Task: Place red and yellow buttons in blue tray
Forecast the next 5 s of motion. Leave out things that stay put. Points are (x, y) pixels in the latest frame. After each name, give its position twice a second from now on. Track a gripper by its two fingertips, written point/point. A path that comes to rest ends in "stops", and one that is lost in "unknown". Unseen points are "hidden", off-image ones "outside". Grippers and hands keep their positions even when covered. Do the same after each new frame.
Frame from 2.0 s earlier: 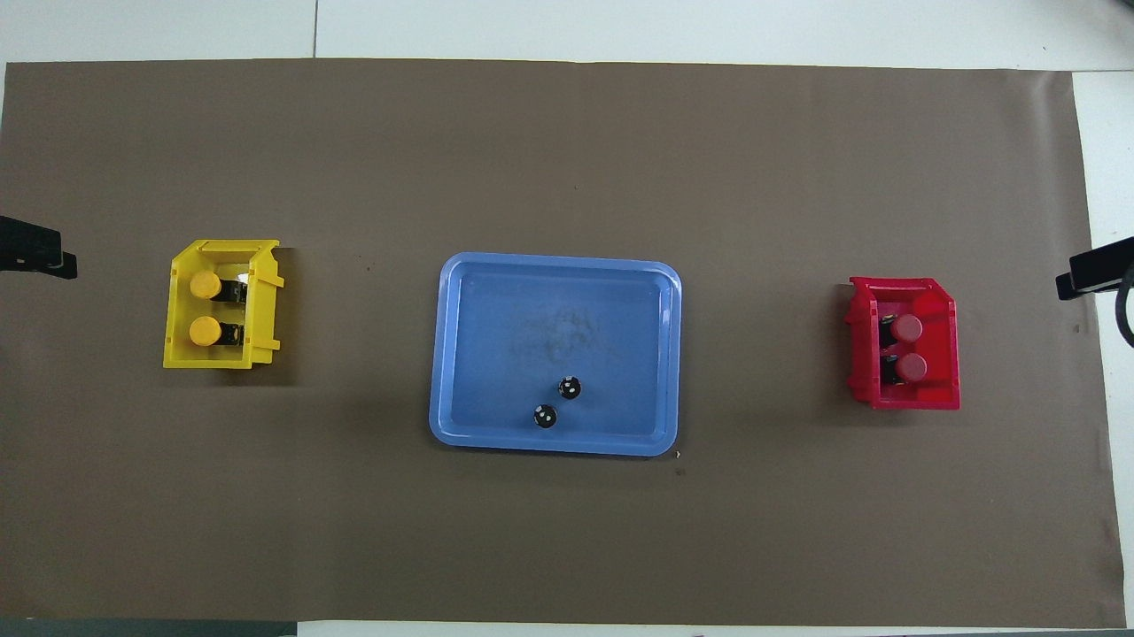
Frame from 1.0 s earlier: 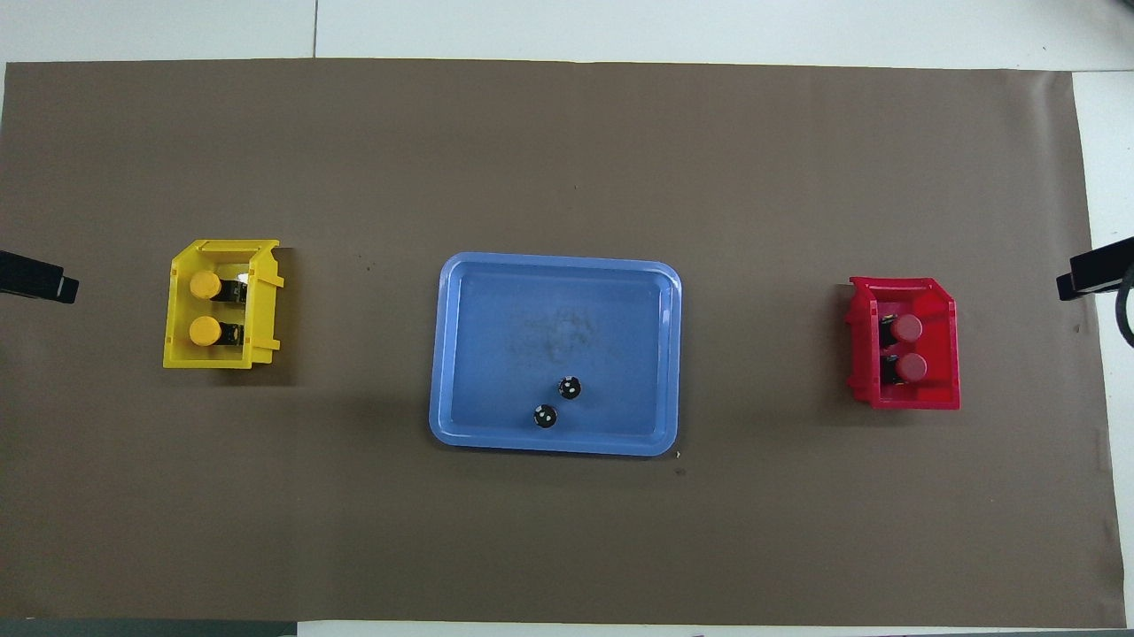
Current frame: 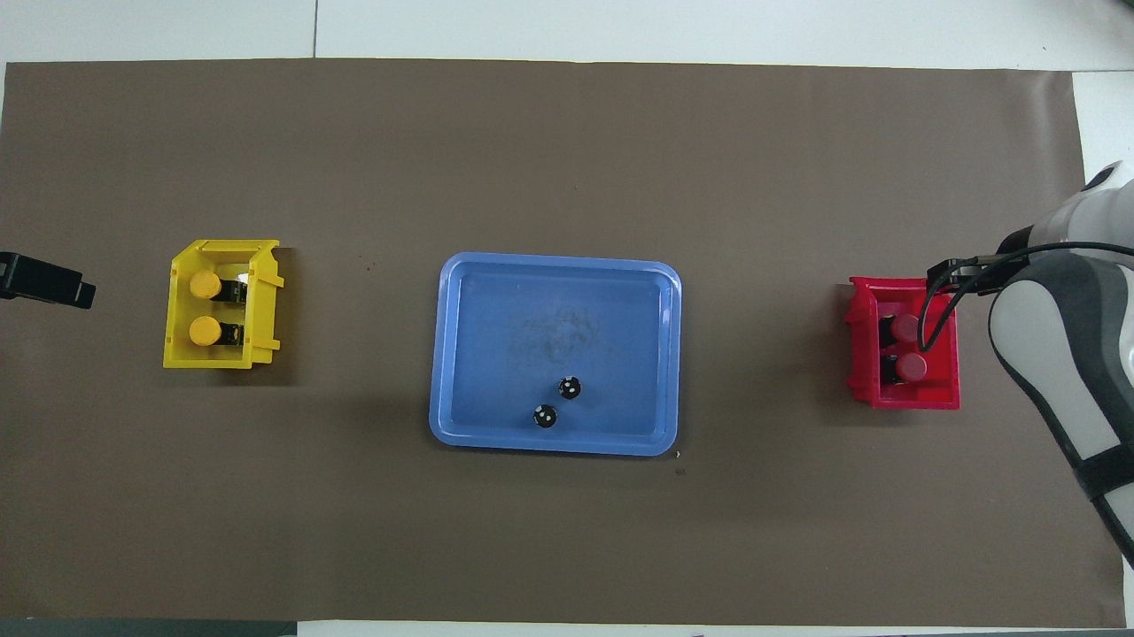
red push button: (902, 329) (902, 329) (902, 329) (902, 329) (902, 329) (902, 329) (910, 319) (817, 263) hidden hidden hidden
robot's left gripper: (80, 294)/outside (58, 295)/outside (49, 297)/outside (83, 302)/outside (81, 307)/outside (81, 307)/outside (81, 307)/outside (81, 307)/outside (80, 305)/outside (113, 279)/(31, 279) (192, 261)/(130, 261)
robot's right gripper: (980, 284)/(932, 285) (936, 301)/(896, 303) (929, 317)/(890, 319) (927, 320)/(889, 324) (923, 321)/(889, 324) (918, 322)/(888, 325) (934, 311)/(905, 315) (853, 245)/(818, 248) (632, 277)/(600, 276) (572, 304)/(543, 302) (582, 314)/(553, 313)

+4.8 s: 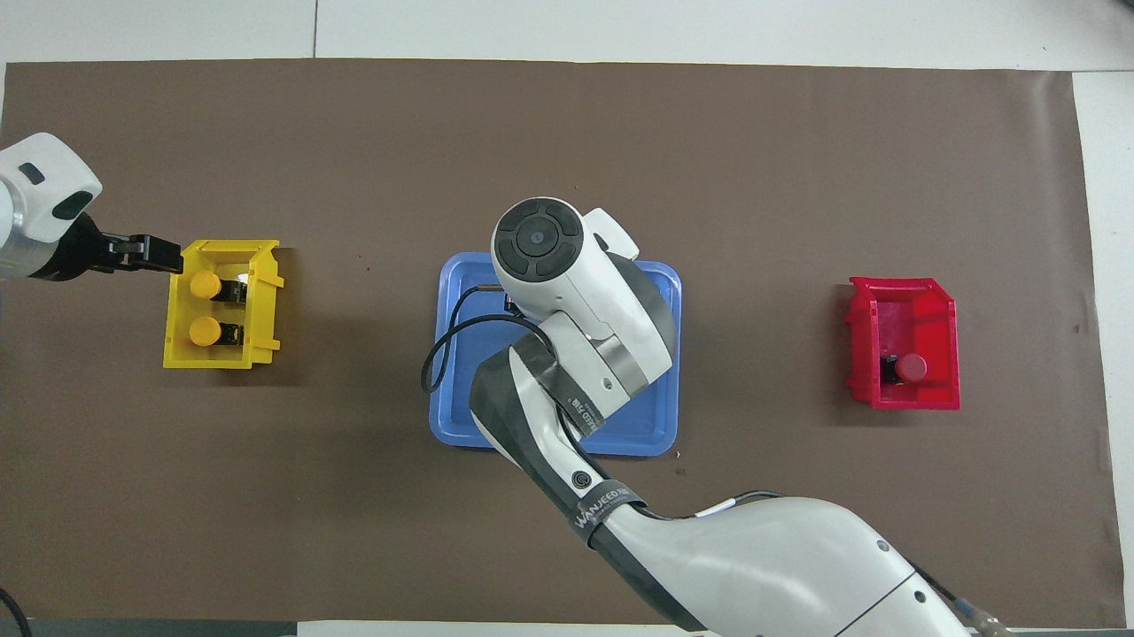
red push button: (905, 368) (905, 368) hidden hidden (905, 368) (905, 368) (905, 368) (905, 368) (905, 367) (925, 336) (887, 263)
yellow push button: (216, 287) (216, 287) (216, 287) (216, 287) (194, 261) (347, 269) hidden hidden (512, 317) stops
robot's left gripper: (172, 262)/(106, 262) (219, 271)/(163, 271) (221, 277)/(172, 278) (228, 281)/(182, 282) (201, 266)/(170, 267) (360, 241)/(327, 244) (501, 294)/(471, 297) (525, 308)/(496, 312) (513, 296)/(462, 304) (251, 236)/(168, 243) (162, 251)/(88, 255)
robot's right gripper: (581, 314)/(553, 313) (588, 304)/(546, 301) (732, 238)/(681, 238) (897, 265)/(840, 270) (939, 307)/(887, 313) (936, 336)/(888, 341) (931, 348)/(884, 353) (927, 358)/(882, 363) (920, 361)/(892, 364) (955, 333)/(924, 337) (901, 260)/(866, 264)

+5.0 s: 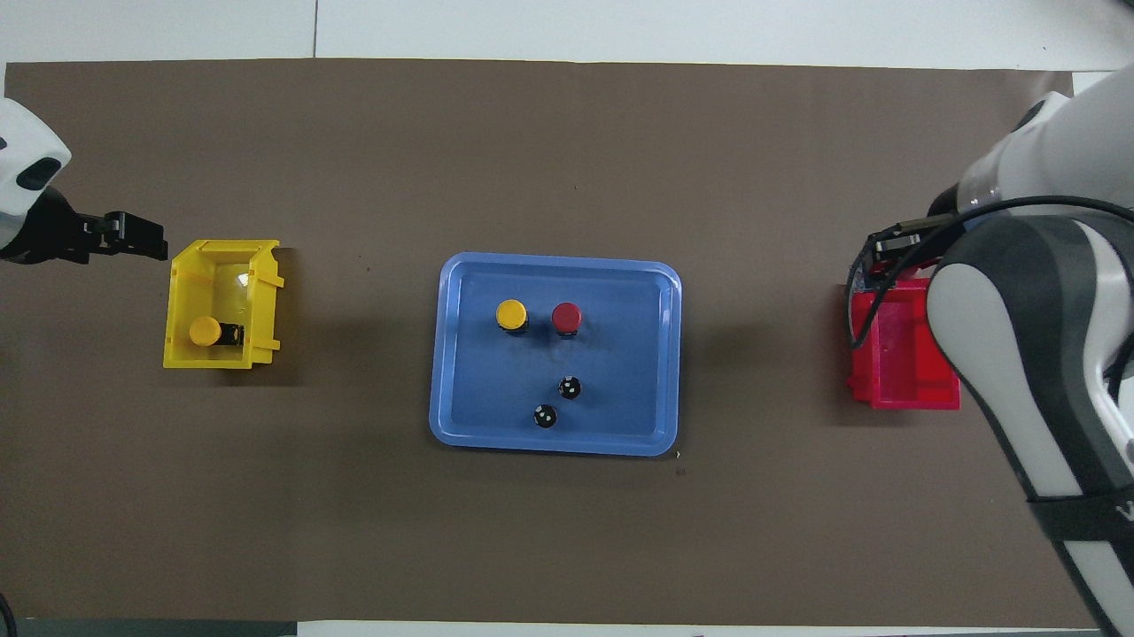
red push button: (893, 264) (644, 251) hidden hidden hidden (629, 304) stops
yellow push button: (214, 331) (214, 331) (214, 331) (214, 331) (267, 318) (345, 299) (429, 314) (469, 327) stops
robot's left gripper: (160, 250)/(86, 254) (206, 297)/(157, 299) (221, 323)/(174, 325) (226, 325)/(180, 327) (210, 319)/(180, 321) (295, 261)/(261, 265) (453, 308)/(423, 310) (476, 316)/(447, 318) (477, 319)/(448, 321) (482, 315)/(444, 318) (480, 309)/(435, 313)
robot's right gripper: (906, 261)/(871, 265) (677, 258)/(644, 256) (633, 280)/(604, 277) (646, 303)/(618, 300) (684, 268)/(617, 260) (912, 220)/(827, 202) (1123, 265)/(1026, 249) outside/(1087, 283) outside/(1056, 290) stops

